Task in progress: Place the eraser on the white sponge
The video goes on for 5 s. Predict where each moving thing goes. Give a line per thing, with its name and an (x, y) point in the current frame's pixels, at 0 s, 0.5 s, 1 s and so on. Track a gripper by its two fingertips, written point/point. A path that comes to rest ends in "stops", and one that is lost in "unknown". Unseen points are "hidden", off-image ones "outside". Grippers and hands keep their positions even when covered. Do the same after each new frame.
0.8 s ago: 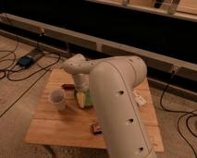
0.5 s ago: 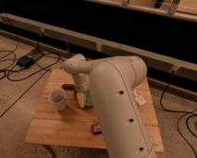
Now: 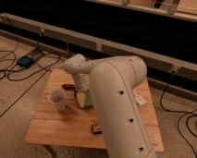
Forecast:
robot's right gripper: (83, 108)/(92, 95) (83, 108)/(92, 95) (83, 108)/(92, 95) (84, 108)/(93, 94) (91, 107)/(95, 90) (94, 126)/(99, 106) (100, 138)/(106, 117) (103, 140)/(108, 120) (102, 140)/(108, 120) (103, 138)/(107, 124) (104, 131)/(105, 128)

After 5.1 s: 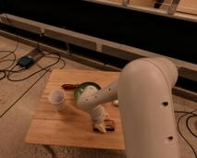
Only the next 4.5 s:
red and black eraser: (104, 126) (102, 125) (104, 118) (110, 108) (116, 102) (120, 98) (120, 96) (120, 96) (119, 97) (119, 98)
robot's right gripper: (104, 129)/(104, 128) (103, 127)/(103, 126) (105, 121)/(105, 120) (111, 111)/(112, 110) (117, 103)/(118, 102) (121, 101)/(121, 100) (121, 99)/(122, 97) (117, 103)/(123, 93) (116, 104)/(124, 90) (115, 103)/(123, 89)

